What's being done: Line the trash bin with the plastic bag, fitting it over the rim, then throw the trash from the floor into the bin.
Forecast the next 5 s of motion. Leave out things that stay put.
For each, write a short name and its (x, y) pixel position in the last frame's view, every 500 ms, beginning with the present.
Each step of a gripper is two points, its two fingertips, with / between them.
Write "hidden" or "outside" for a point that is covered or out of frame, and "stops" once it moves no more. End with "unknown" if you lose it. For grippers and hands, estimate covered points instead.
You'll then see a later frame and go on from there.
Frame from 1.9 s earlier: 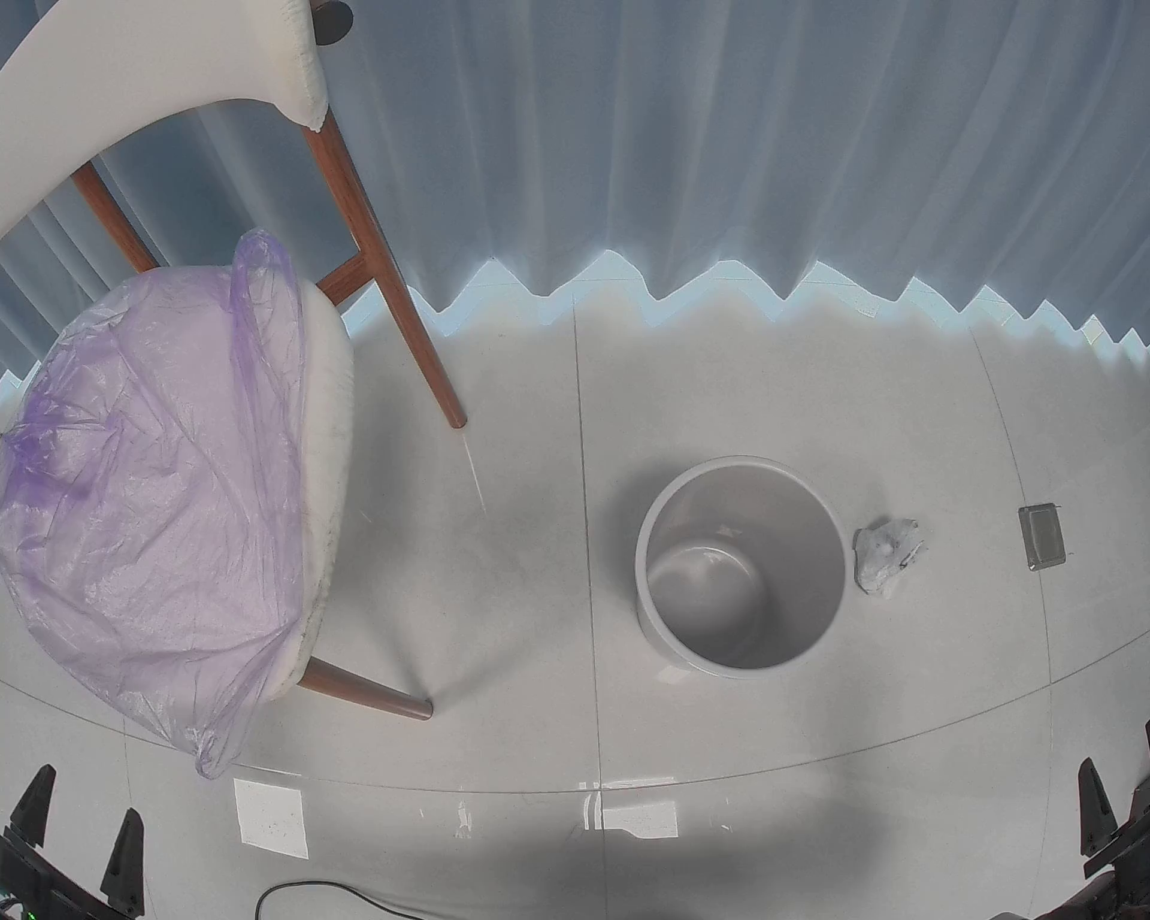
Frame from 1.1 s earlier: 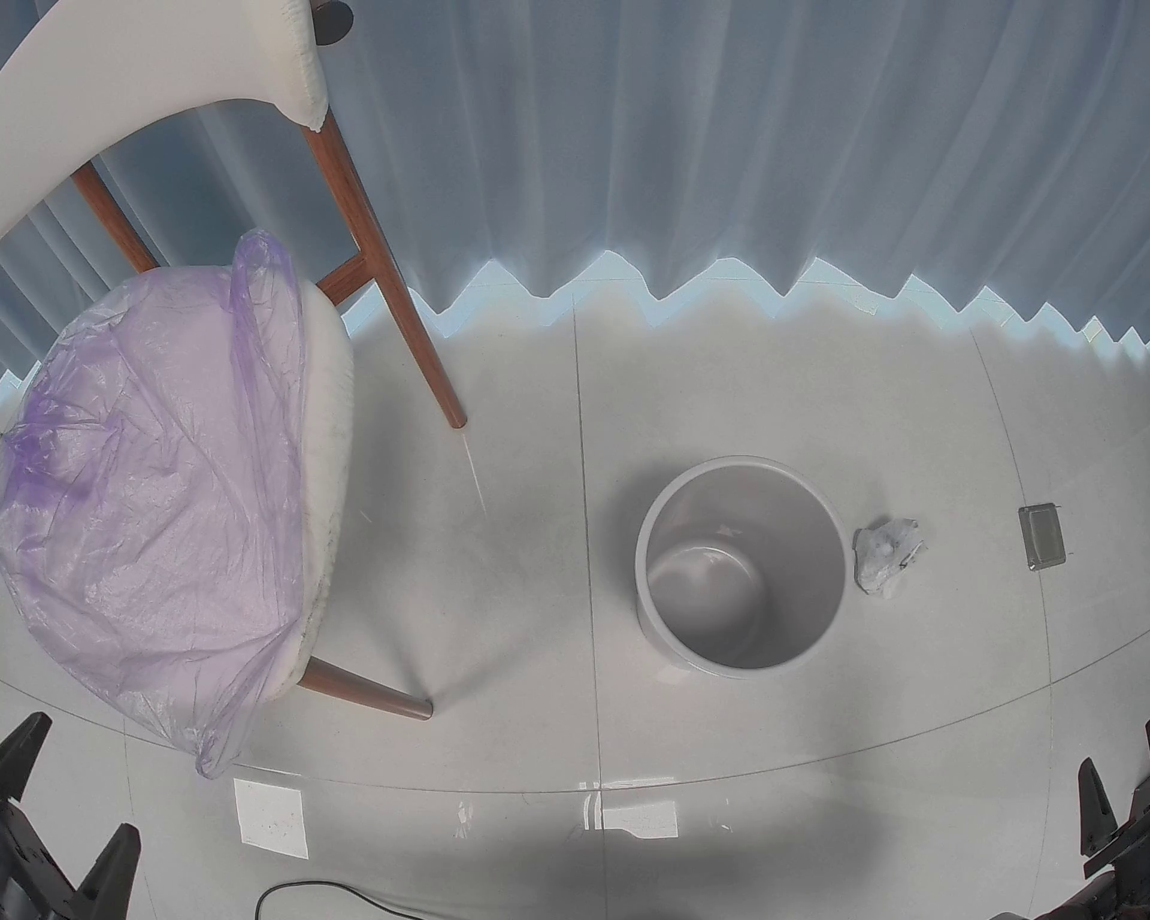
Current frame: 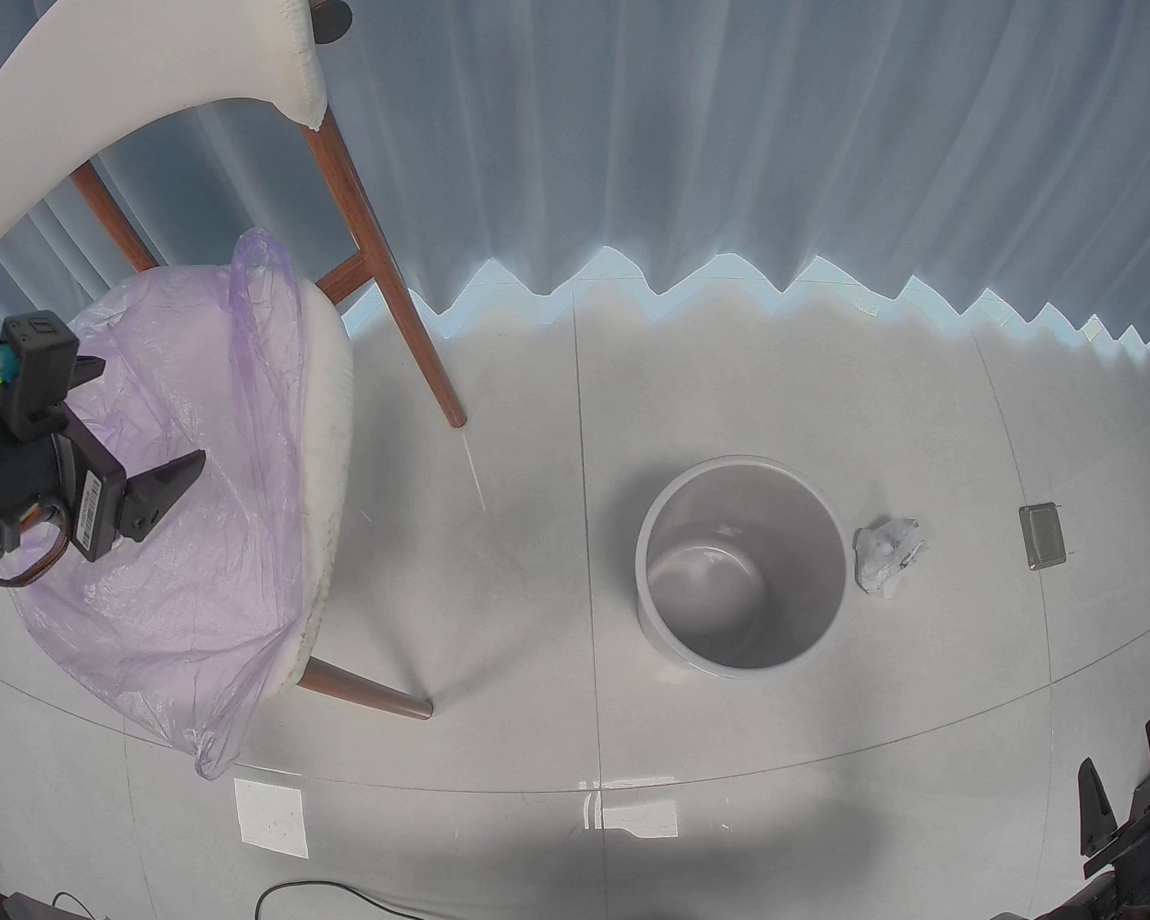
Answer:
purple plastic bag: (165, 500) (165, 500) (165, 500) (165, 500) (165, 500) (165, 500) (165, 500) (165, 500) (160, 504) (216, 505) (240, 524)
robot's left gripper: (101, 367)/(195, 456) (161, 362)/(298, 410) (213, 469)/(332, 526) (221, 437)/(344, 484) (218, 425)/(340, 461) (236, 427)/(356, 462) (213, 427)/(334, 448) (208, 450)/(327, 470) (265, 460)/(271, 461) (351, 401)/(359, 402) (365, 387)/(373, 389)

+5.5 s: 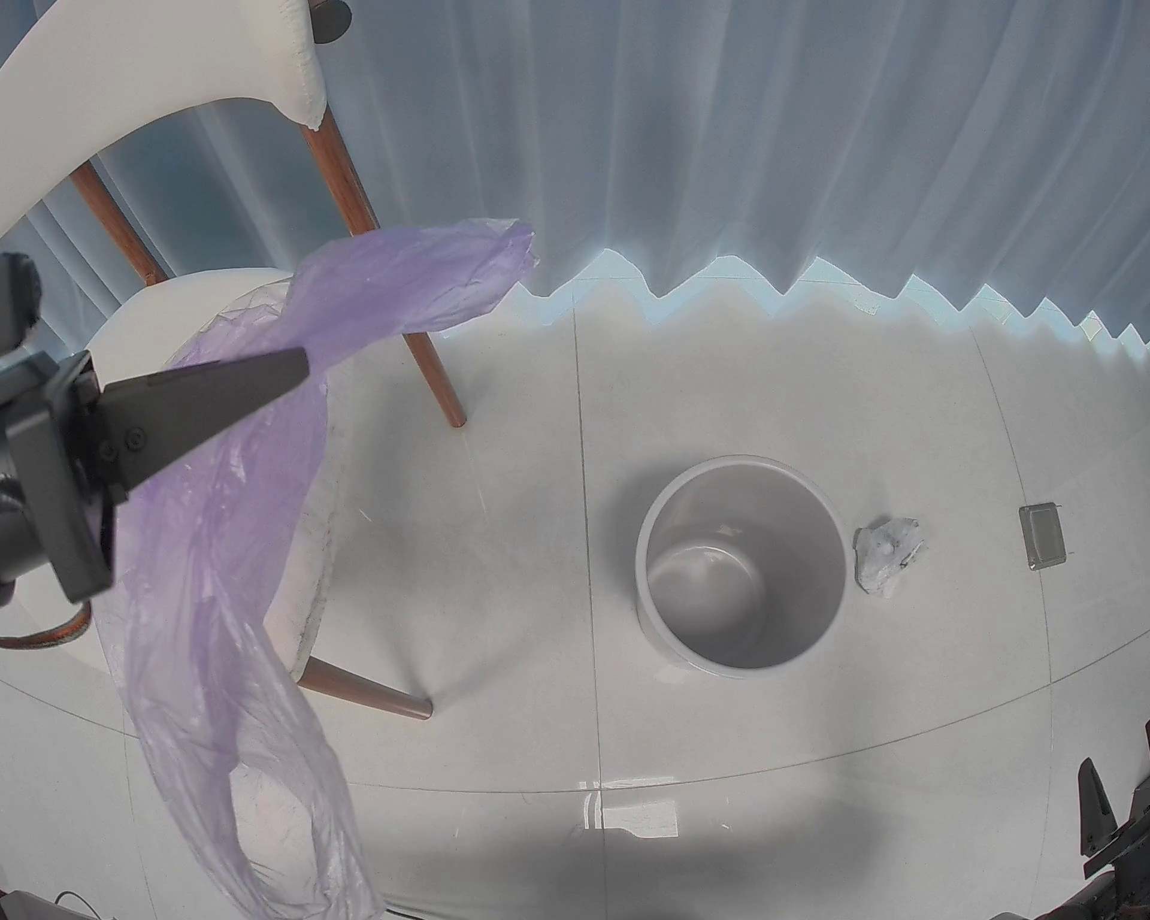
purple plastic bag: (252, 548) (201, 494) (165, 359) (191, 432) (186, 438) (218, 453) (250, 467) (310, 483) (412, 500) (480, 509) (498, 515)
robot's left gripper: (286, 356)/(289, 358) (221, 240)/(220, 236) outside (251, 77)/(247, 69) (250, 60)/(246, 53) (261, 56)/(257, 49) (319, 82)/(316, 75) (341, 124)/(338, 118) (378, 275)/(377, 271) (421, 355)/(422, 353) (430, 425)/(432, 423)

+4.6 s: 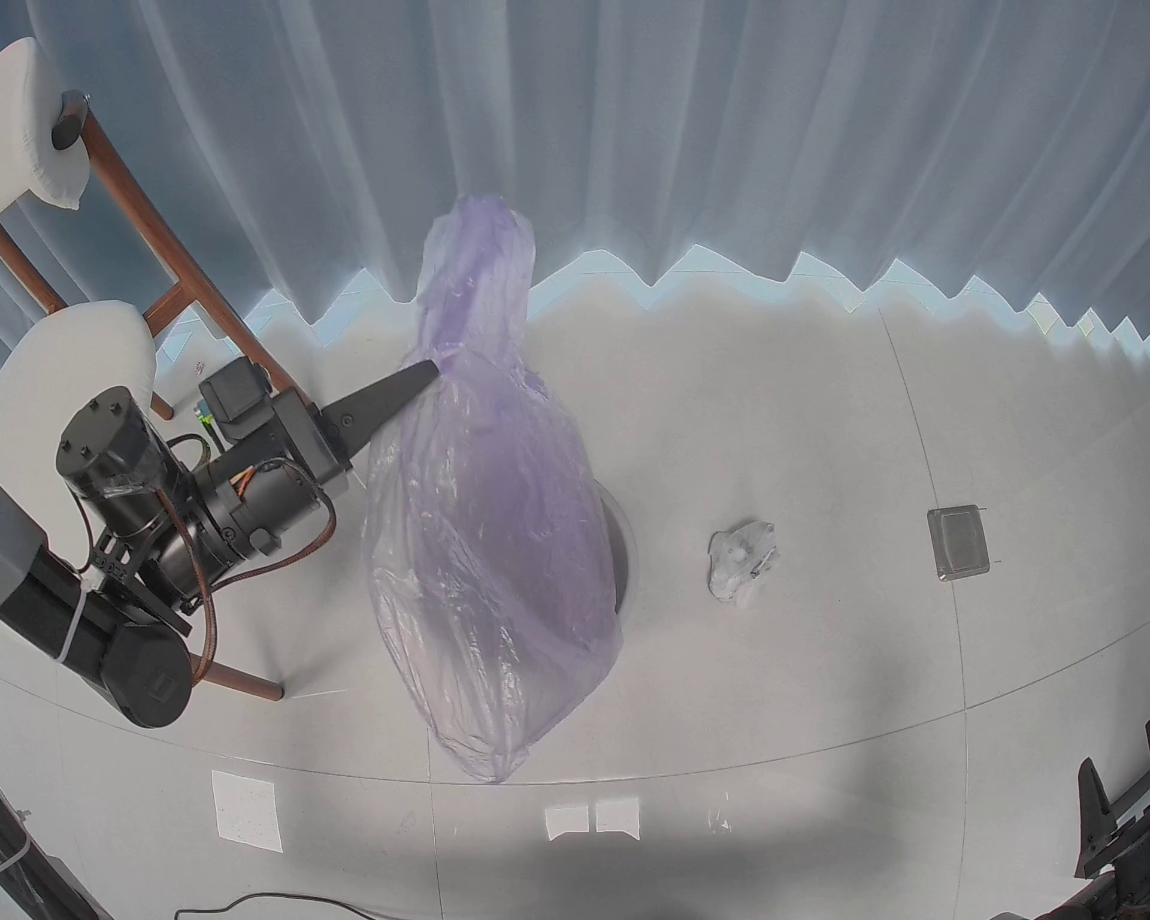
purple plastic bag: (489, 510) (501, 516) (517, 562) (503, 534) (514, 517) (525, 538) (508, 535) (496, 524) stops
robot's left gripper: (430, 376)/(431, 374) (421, 425)/(422, 422) (448, 537)/(450, 536) (409, 472)/(411, 470) (429, 432)/(431, 430) (445, 478)/(447, 476) (429, 460)/(432, 458) (426, 437)/(428, 435) (432, 430)/(434, 428) (435, 429)/(437, 426) (443, 410)/(445, 408)
robot's right gripper: (1088, 764)/(1148, 729) (1088, 764)/(1148, 729) (1088, 764)/(1148, 729) (1088, 764)/(1148, 729) (1088, 764)/(1148, 729) (1087, 765)/(1148, 729) outside (1049, 502)/(1063, 549) (759, 611)/(813, 636) (623, 746)/(628, 746) (549, 796)/(554, 796)

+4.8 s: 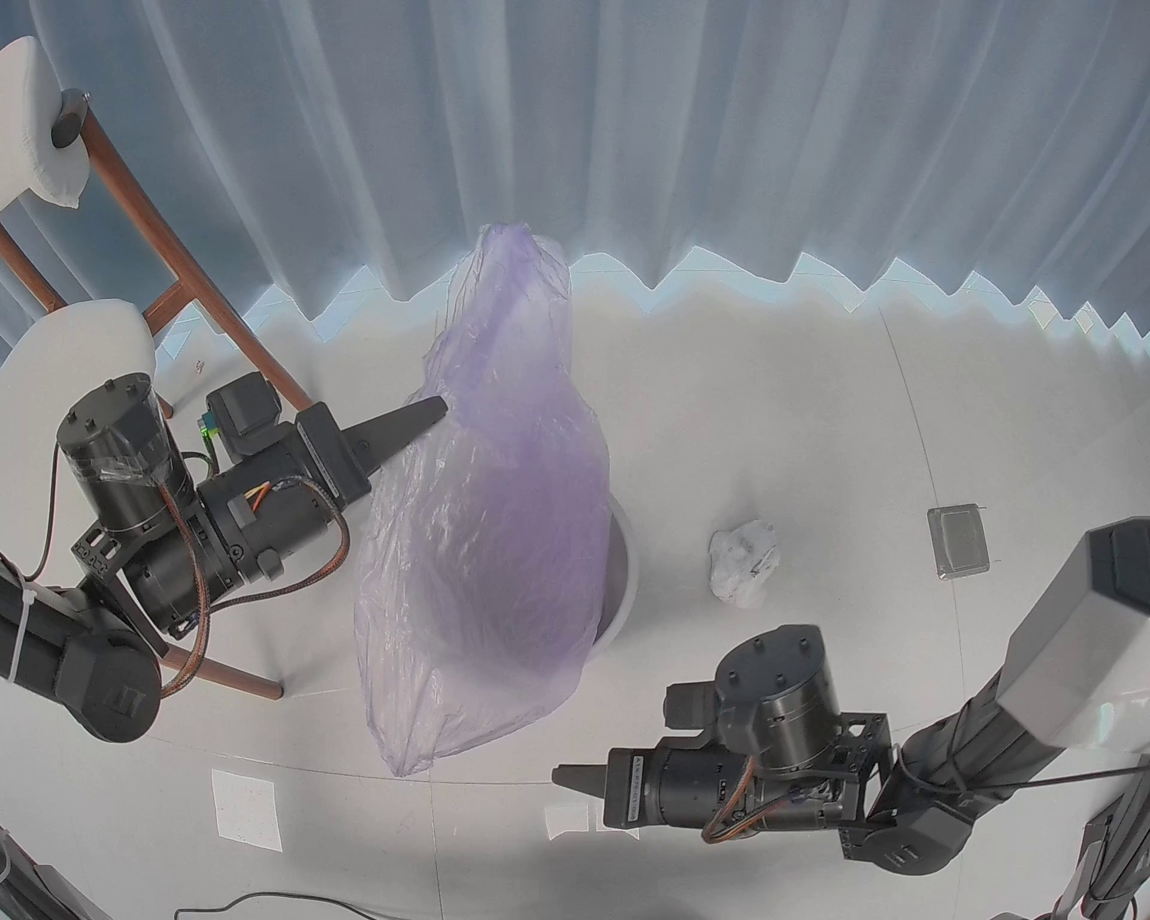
purple plastic bag: (485, 510) (499, 527) (505, 558) (506, 569) (509, 578) (513, 601) (495, 616) (476, 618) (474, 620) (453, 660) (444, 659)
robot's left gripper: (437, 406)/(439, 404) (455, 425)/(457, 423) (471, 431)/(474, 429) (469, 445)/(471, 442) (472, 539)/(475, 537) (461, 564)/(464, 563) (429, 631)/(433, 631) (411, 670)/(415, 670) (415, 680)/(419, 681) (406, 662)/(410, 662) (396, 637)/(400, 637)
robot's right gripper: (560, 778)/(565, 778) (539, 805)/(543, 805) (523, 820)/(528, 820) (473, 768)/(478, 769) (455, 668)/(460, 669) (529, 748)/(535, 749) (727, 640)/(731, 641) (670, 514)/(673, 514) (556, 502)/(559, 503) (469, 682)/(473, 682) (530, 700)/(534, 700)

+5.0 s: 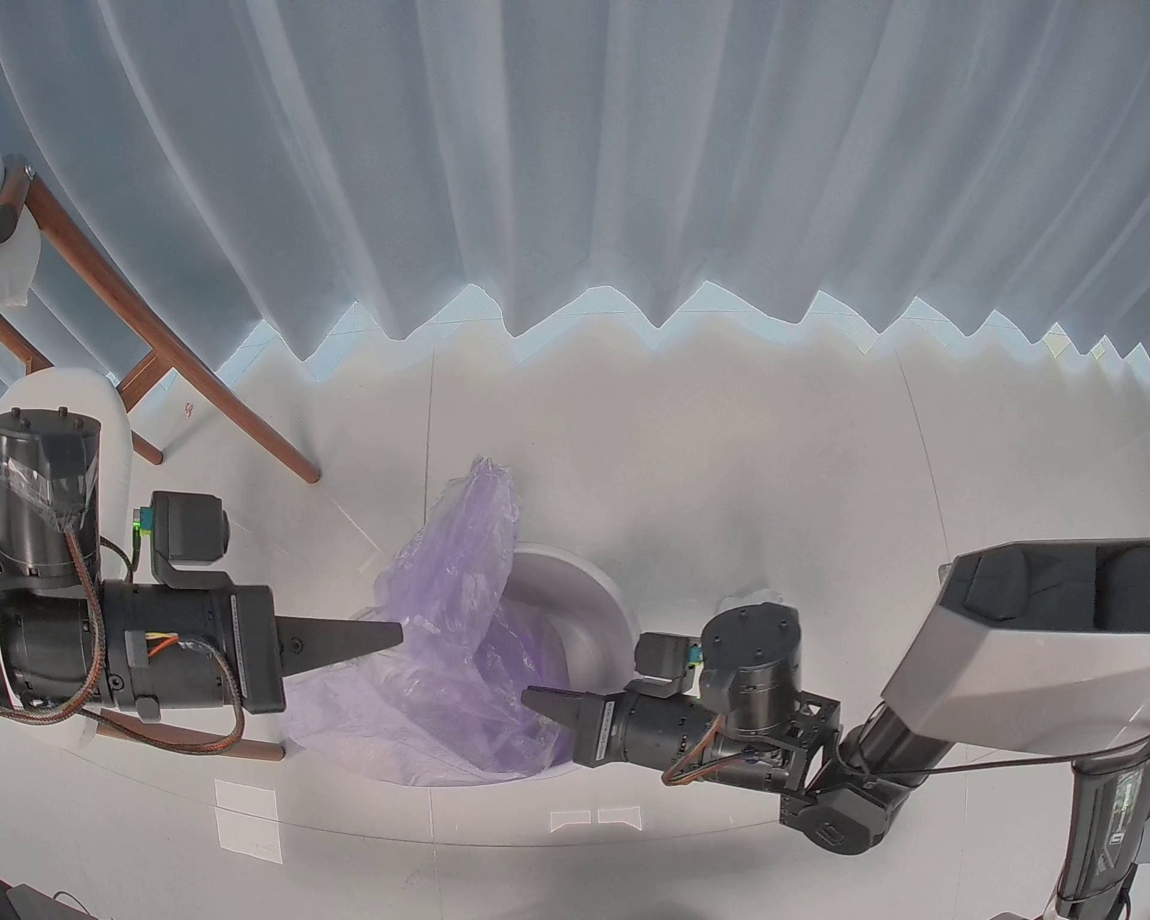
purple plastic bag: (444, 659) (453, 638) (480, 628) (499, 635) (509, 649) (513, 652) (502, 677) (490, 690) (484, 700) (491, 701) (503, 688)
robot's left gripper: (396, 637)/(400, 637) (444, 637)/(447, 638) (479, 668)/(482, 669) (478, 678)/(482, 679) (475, 689)/(480, 688) (527, 715)/(532, 715) (441, 765)/(446, 768) (450, 798)/(455, 802) (460, 823)/(465, 827) (454, 816)/(459, 820) (441, 775)/(447, 779)
robot's right gripper: (530, 700)/(534, 700) (612, 782)/(616, 781) (519, 737)/(524, 736) (545, 725)/(550, 724) (612, 840)/(616, 838) (673, 799)/(677, 797) (647, 705)/(689, 706) (575, 621)/(676, 645) (554, 587)/(654, 612) (579, 637)/(679, 655) (609, 678)/(707, 690)

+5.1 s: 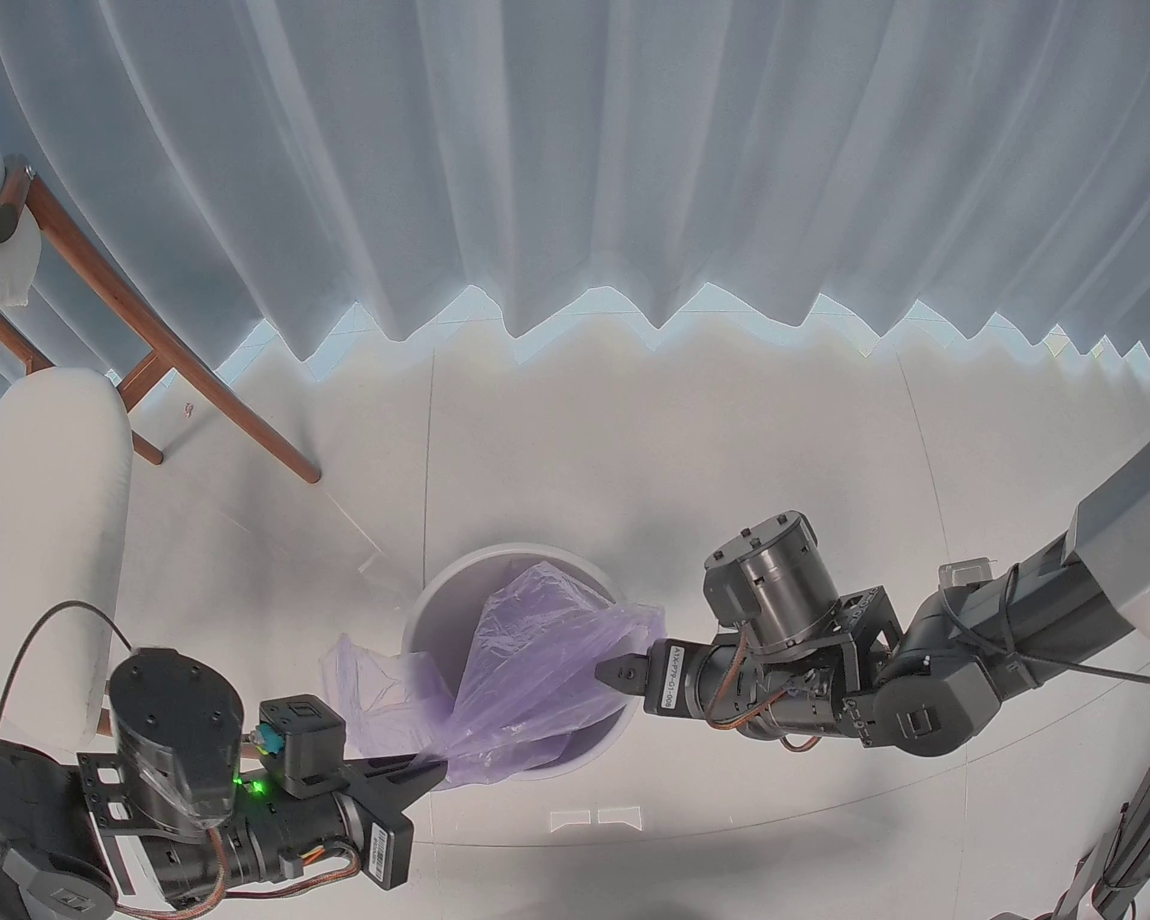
purple plastic bag: (503, 683) (498, 668) (512, 667) (545, 679) (559, 686) (568, 693) stops
robot's left gripper: (438, 763)/(444, 767) (418, 732)/(423, 736) (437, 699)/(442, 702) (452, 649)/(538, 683) (378, 589)/(490, 614) (347, 654)/(443, 697) (333, 638)/(370, 728) (321, 612)/(358, 674) (347, 645)/(391, 690) (363, 673)/(410, 715) (394, 688)/(431, 715)
robot's right gripper: (605, 673)/(704, 686) (629, 613)/(717, 633) (651, 636)/(656, 638) (689, 621)/(694, 622) (740, 584)/(745, 583) (721, 559)/(726, 559) (712, 574)/(717, 573) stops

